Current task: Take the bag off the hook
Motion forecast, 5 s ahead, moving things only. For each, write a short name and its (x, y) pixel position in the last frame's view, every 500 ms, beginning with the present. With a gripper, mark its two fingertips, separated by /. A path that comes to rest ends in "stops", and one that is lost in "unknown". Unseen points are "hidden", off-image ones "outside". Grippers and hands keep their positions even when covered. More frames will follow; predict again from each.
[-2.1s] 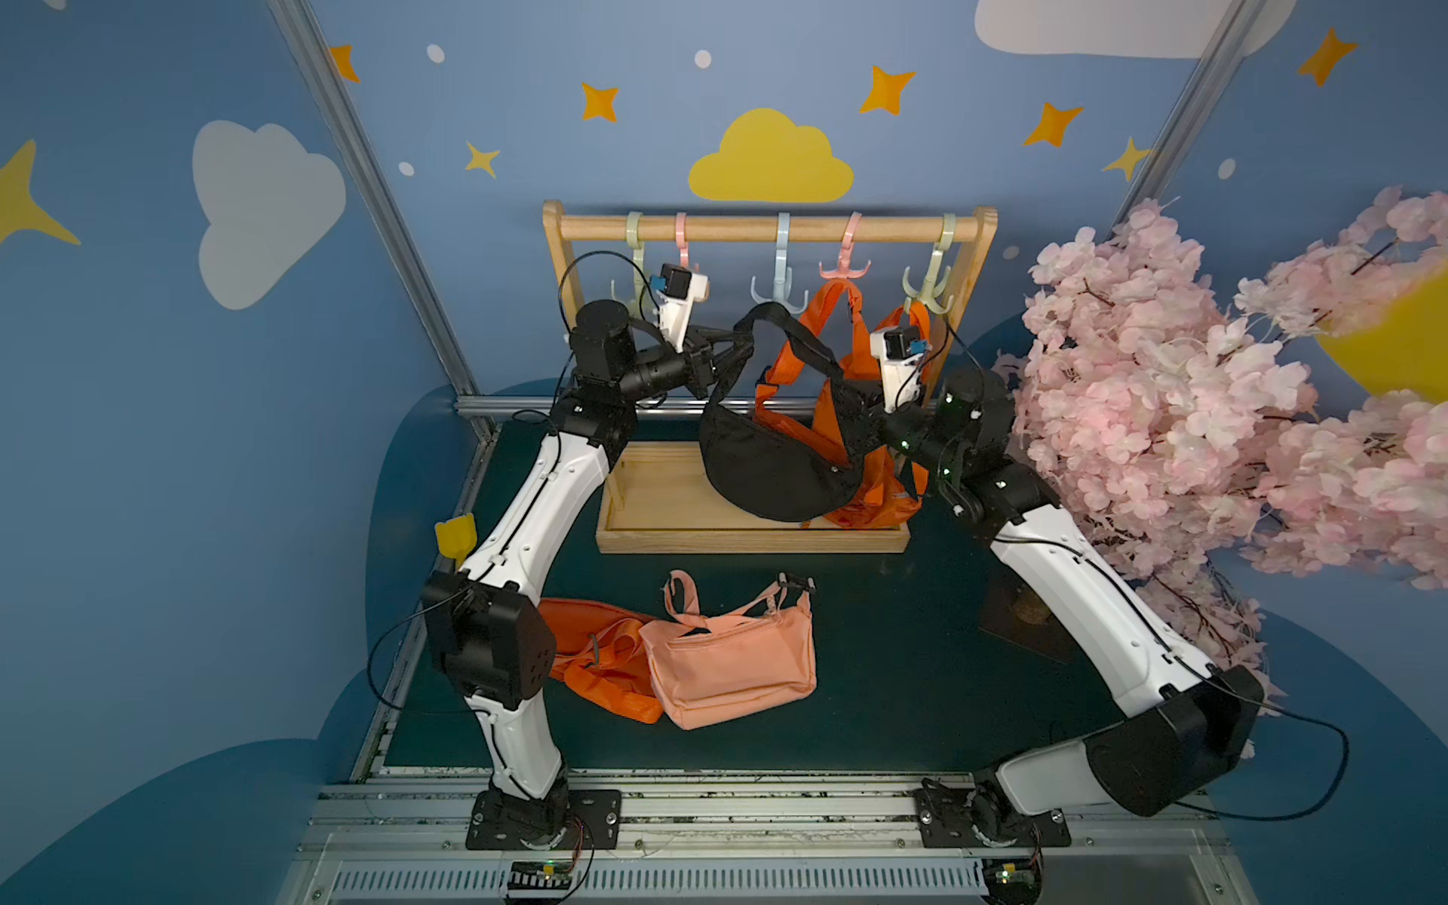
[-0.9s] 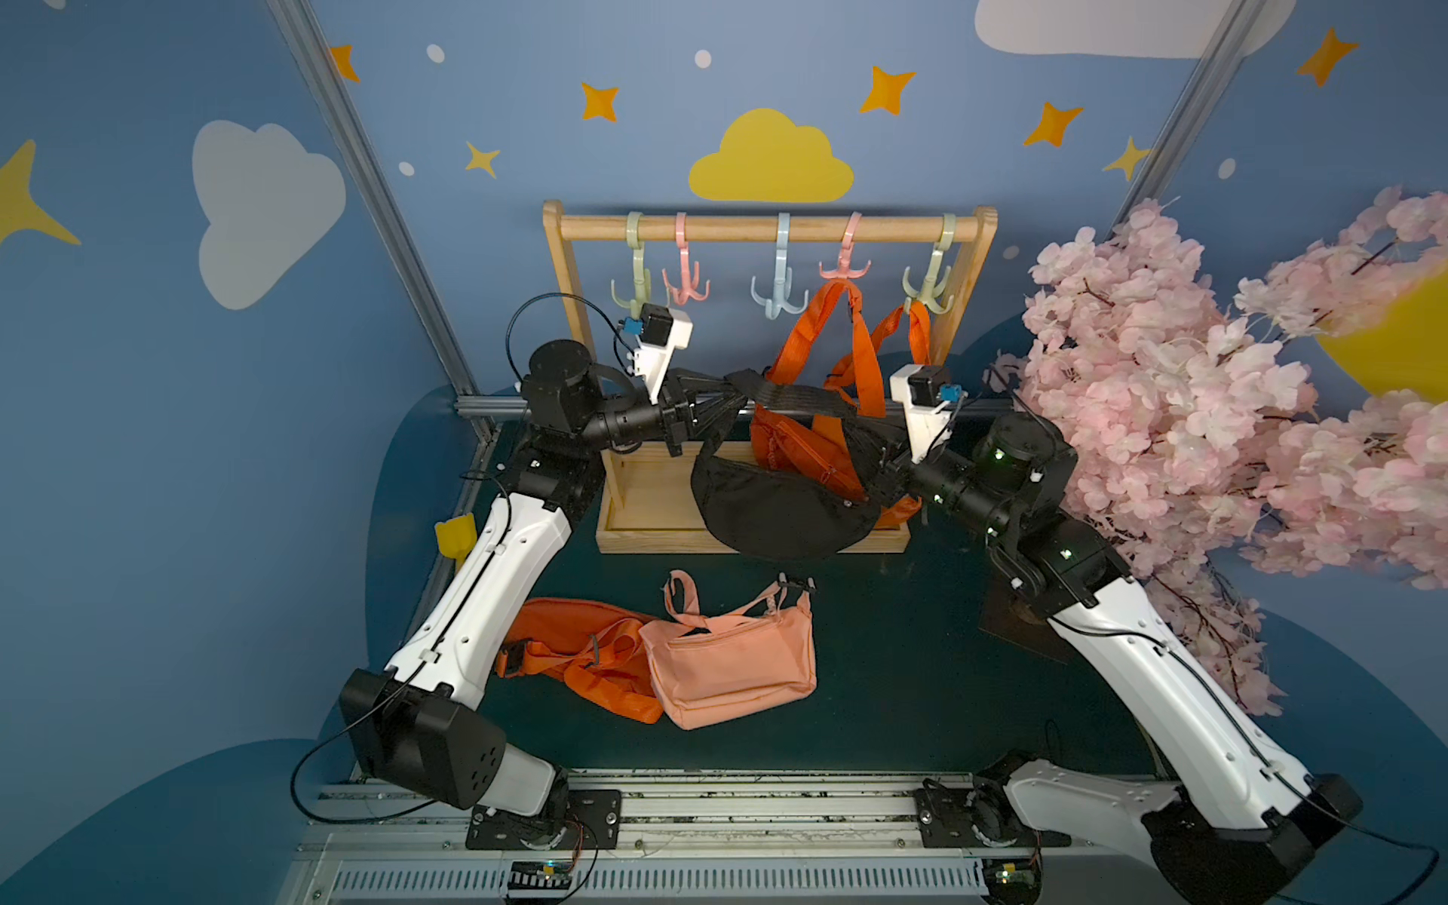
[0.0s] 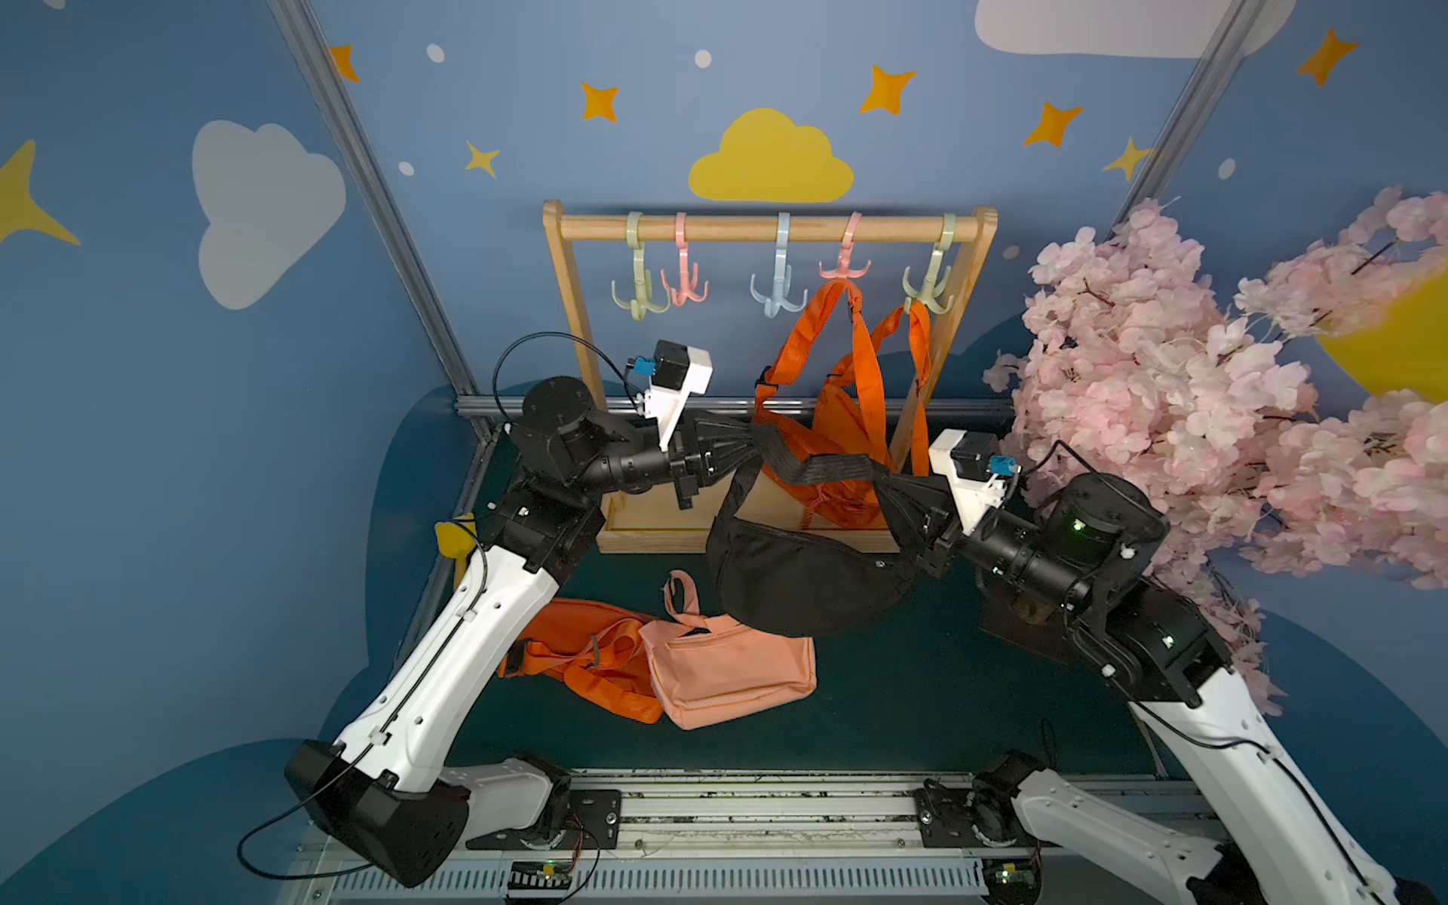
black crescent bag: (810, 570) (833, 588) (823, 620) (833, 623) stops
robot's left gripper: (771, 437)/(772, 438) (791, 485)/(791, 486) (790, 513)/(790, 513) (782, 553)/(783, 553) (787, 568)/(788, 568) (774, 587)/(784, 586) (757, 588)/(785, 587) (739, 574)/(769, 574) (745, 480)/(776, 486) (763, 416)/(794, 432) (775, 370)/(806, 391)
robot's right gripper: (879, 481)/(879, 481) (917, 520)/(917, 520) (859, 552)/(859, 552) (850, 594)/(850, 594) (829, 610)/(829, 610) (823, 619)/(825, 618) (822, 605)/(840, 597) (829, 561)/(851, 550) (837, 468)/(871, 458) (868, 406)/(898, 399) (876, 386)/(905, 377)

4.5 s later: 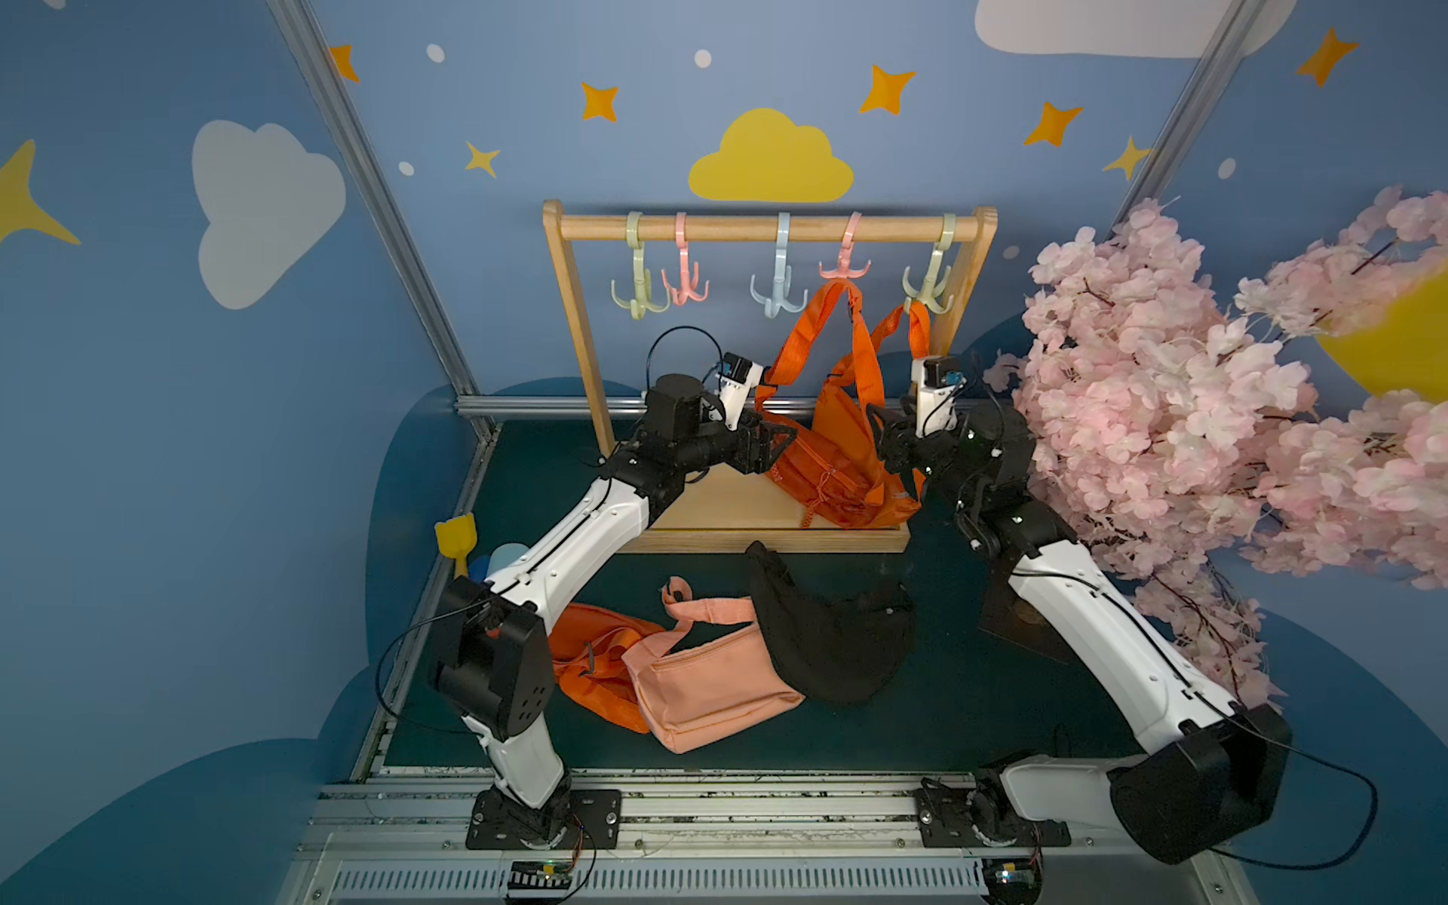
robot's left gripper: (763, 416)/(794, 432) (775, 370)/(806, 391) (779, 361)/(809, 383) (781, 353)/(811, 374) (780, 353)/(810, 372) (785, 348)/(809, 366) (795, 340)/(811, 351) (805, 348)/(805, 349) (802, 365)/(802, 365) stops
robot's right gripper: (868, 406)/(898, 399) (876, 386)/(905, 377) (909, 394)/(944, 381) (922, 416)/(958, 400) (902, 413)/(933, 397) (893, 384)/(921, 369) (869, 393)/(890, 383) (864, 388)/(875, 383) (869, 386)/(869, 386) (877, 371)/(877, 371) (891, 354)/(892, 354)

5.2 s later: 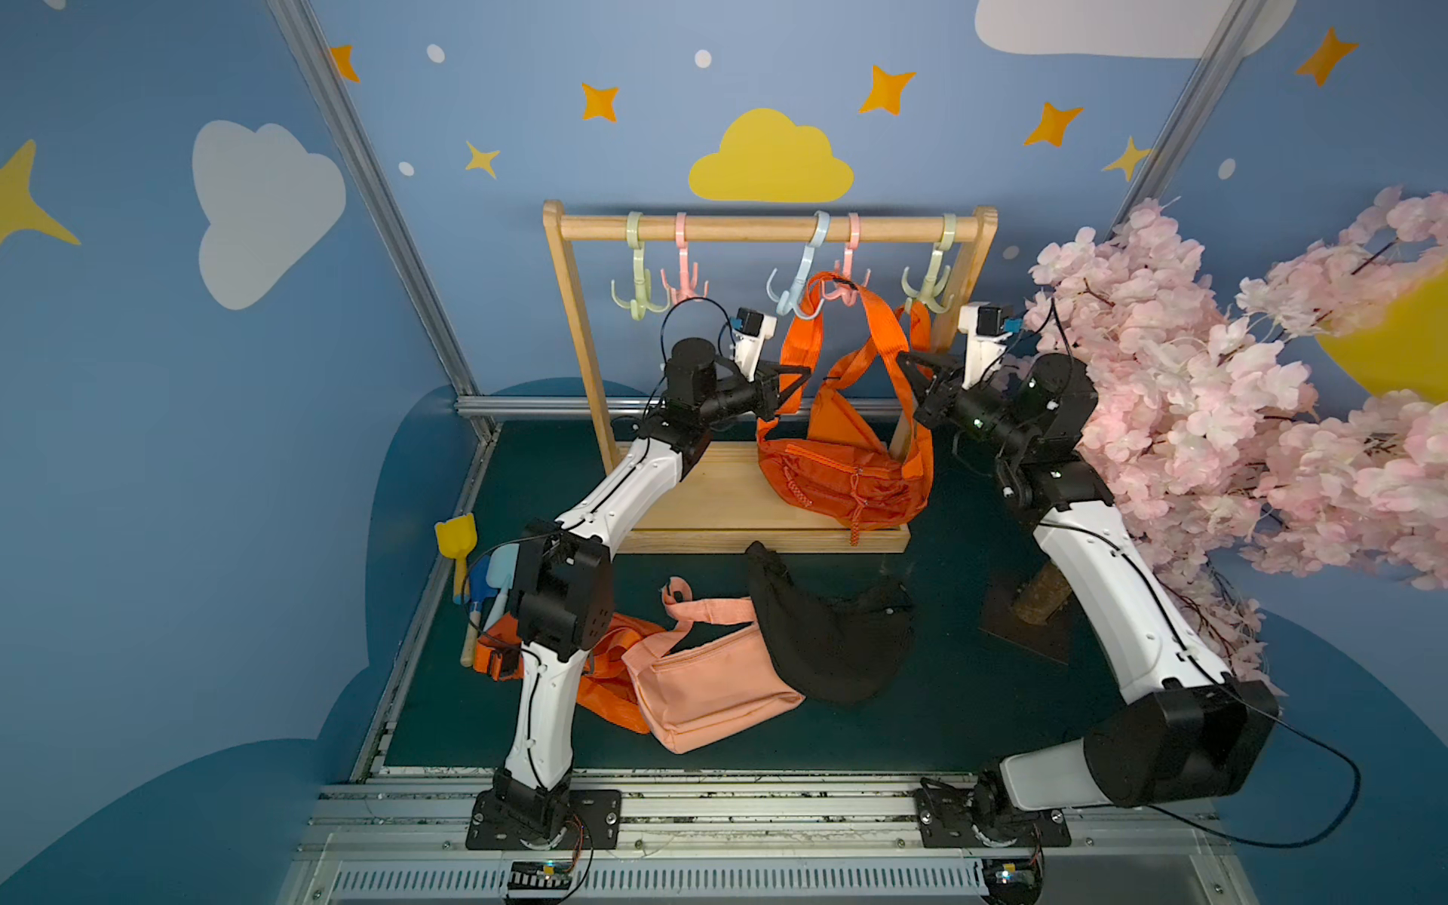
dark orange waist bag: (844, 450) (845, 452) (846, 454) (845, 452) (843, 446) (842, 486) (852, 555) (869, 624) (878, 663) (885, 681) (873, 738)
robot's left gripper: (809, 372)/(809, 372) (814, 374)/(814, 374) (816, 366)/(816, 367) (814, 362)/(814, 362) (810, 363)/(810, 363) (808, 395)/(808, 395) (815, 483)/(815, 484) (842, 549)/(843, 551) (829, 566)/(834, 572) (788, 553)/(818, 585) (777, 537)/(812, 573)
robot's right gripper: (900, 355)/(900, 355) (911, 347)/(911, 346) (900, 324)/(900, 324) (896, 339)/(896, 338) (888, 338)/(888, 338) (904, 374)/(904, 374) (933, 443)/(933, 443) (966, 516)/(966, 516) (939, 558)/(939, 558) (939, 566)/(952, 565) (951, 533)/(976, 532)

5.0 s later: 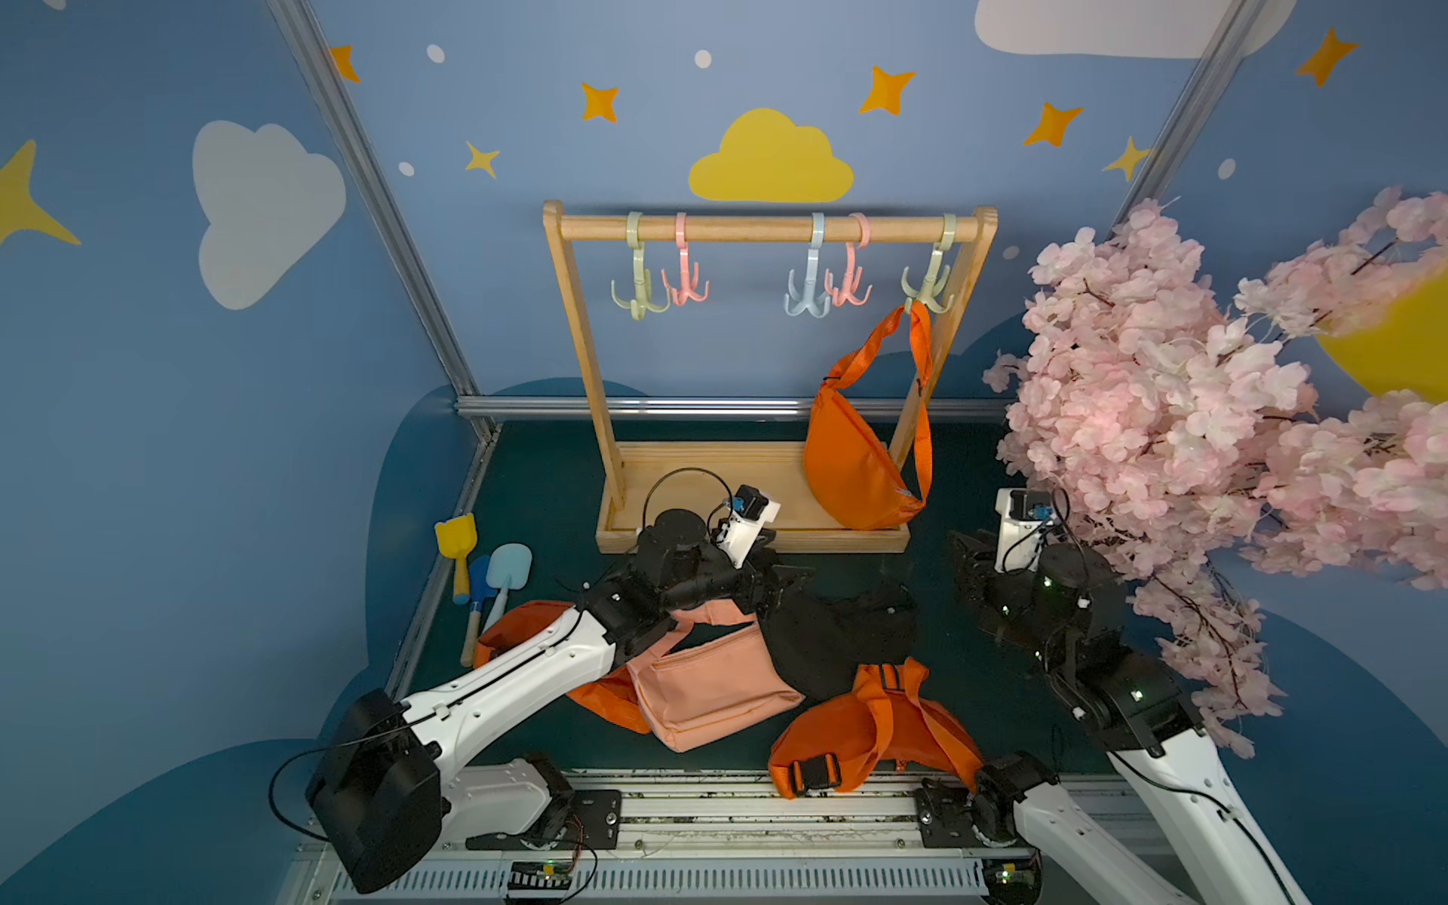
robot's left gripper: (777, 537)/(812, 573) (758, 520)/(798, 558) (765, 481)/(806, 514) (805, 414)/(838, 441) (827, 379)/(856, 406) (844, 349)/(872, 380) (852, 354)/(875, 382) (854, 354)/(873, 376) (853, 365)/(872, 385) (860, 369)/(875, 381) (868, 380)/(869, 380)
robot's right gripper: (951, 533)/(976, 532) (918, 484)/(941, 484) (903, 451)/(926, 450) (930, 411)/(952, 412) (909, 414)/(932, 415) (912, 395)/(913, 395) (916, 392)/(916, 392) (913, 393)/(913, 393) (908, 380)/(908, 380) (923, 328)/(923, 328) (927, 304)/(927, 304)

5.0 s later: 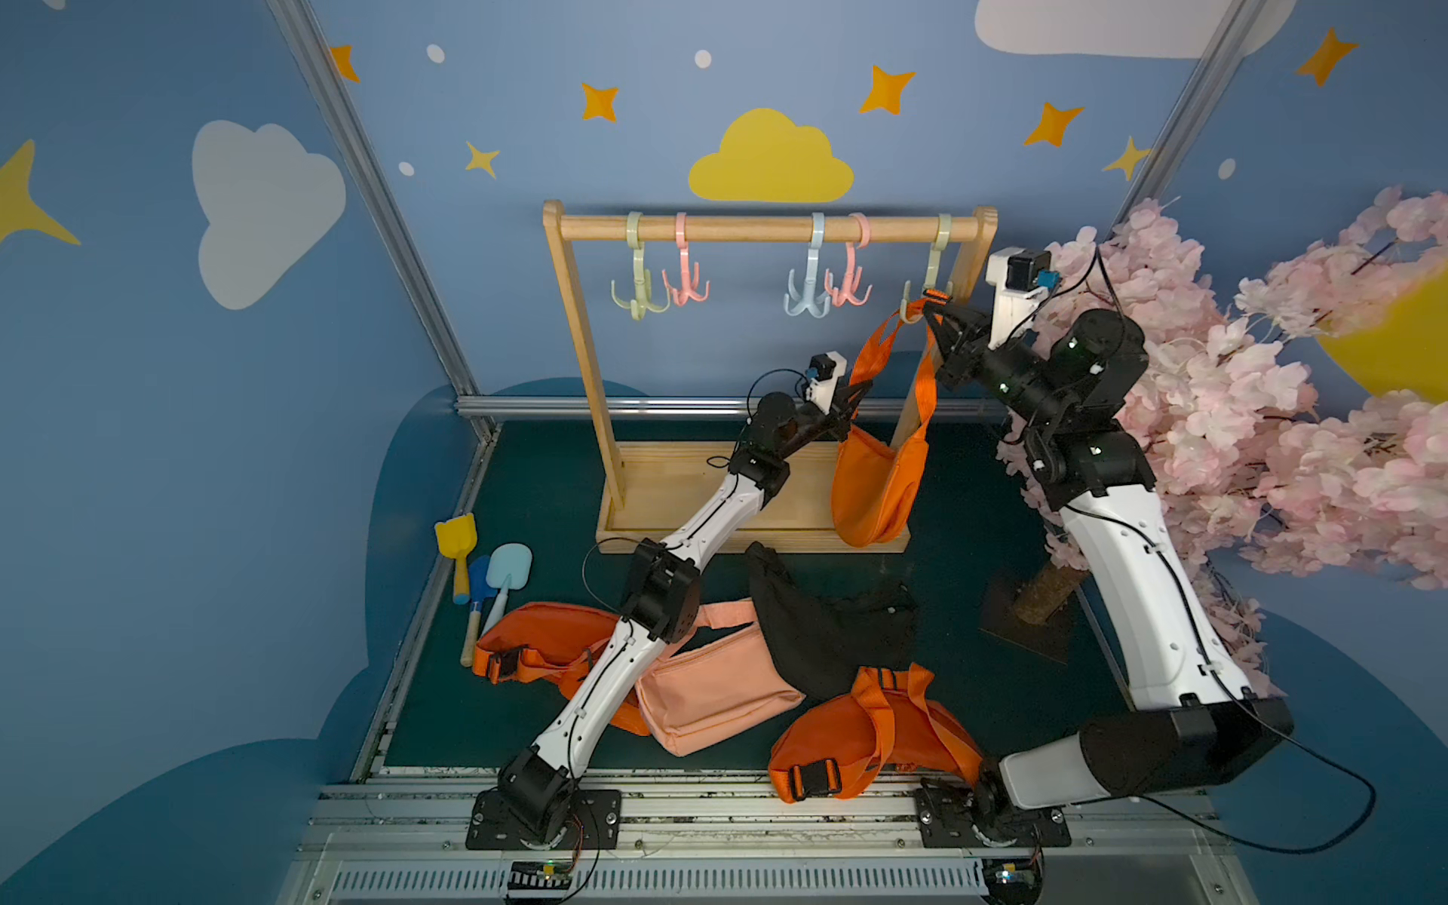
bright orange crescent bag: (882, 459) (891, 445) (895, 439) (882, 458) (894, 471) (895, 502) (896, 534) (866, 557) (856, 580) stops
robot's left gripper: (868, 380)/(869, 380) (869, 350)/(869, 351) (862, 370)/(862, 370) (861, 371)/(861, 371) (864, 387)/(864, 387) (855, 411)/(855, 411) (851, 465)/(851, 465) (839, 513)/(839, 514) (805, 535)/(831, 558) (747, 515)/(790, 548) (566, 508)/(622, 501)
robot's right gripper: (927, 304)/(927, 304) (924, 283)/(924, 283) (917, 293)/(917, 293) (917, 304)/(917, 304) (910, 325)/(910, 325) (920, 351)/(920, 351) (917, 397)/(917, 397) (906, 463)/(906, 463) (890, 504)/(890, 504) (902, 515)/(914, 512) (923, 506)/(954, 509)

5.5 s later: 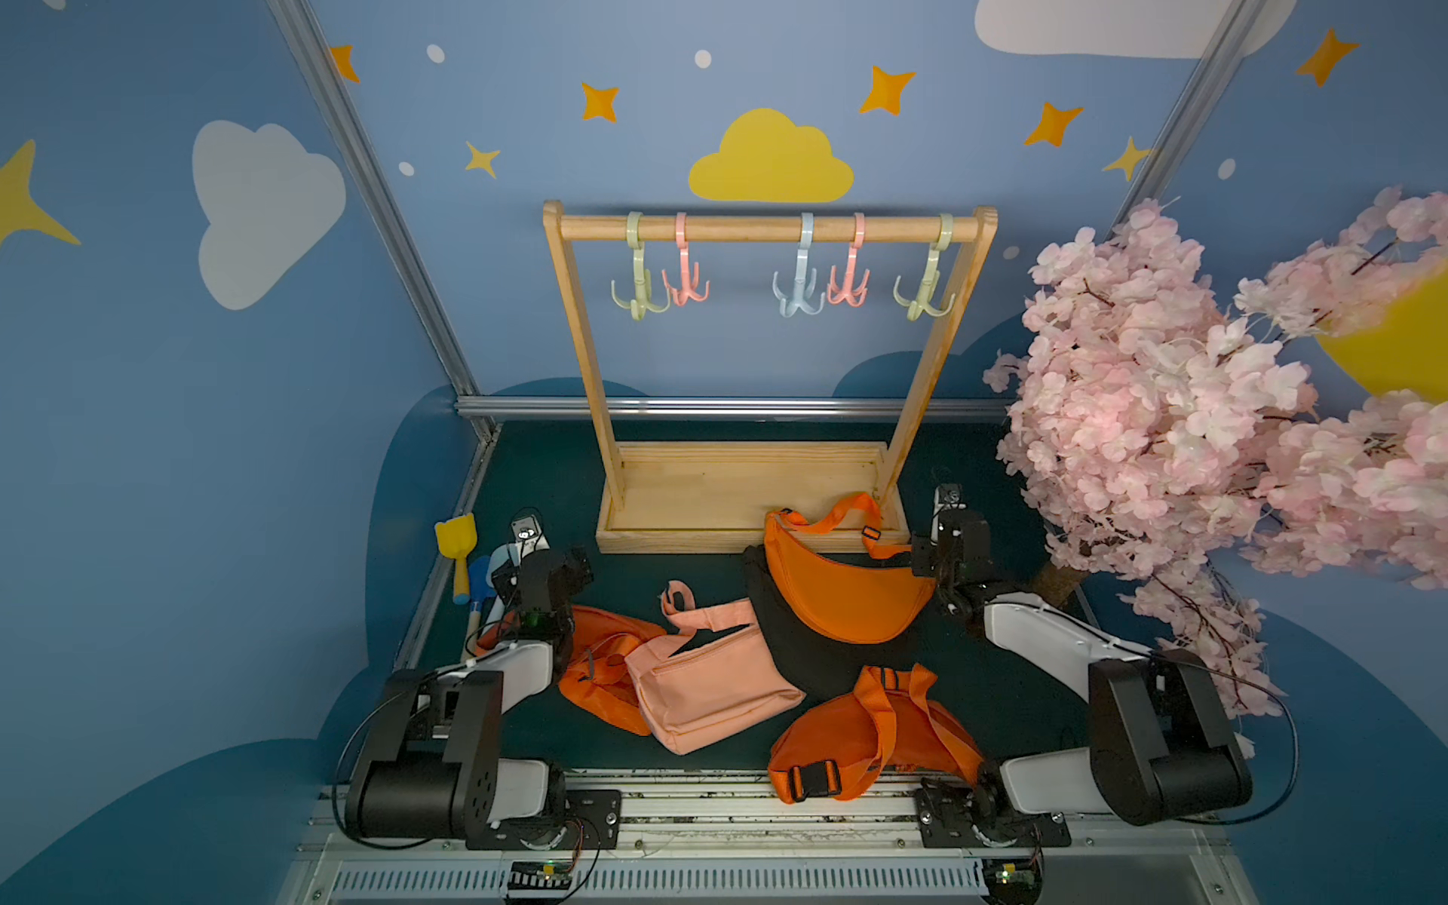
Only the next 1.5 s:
robot's left gripper: (515, 562)/(570, 545) (546, 564)/(599, 558) (551, 549)/(604, 544) (554, 549)/(607, 546)

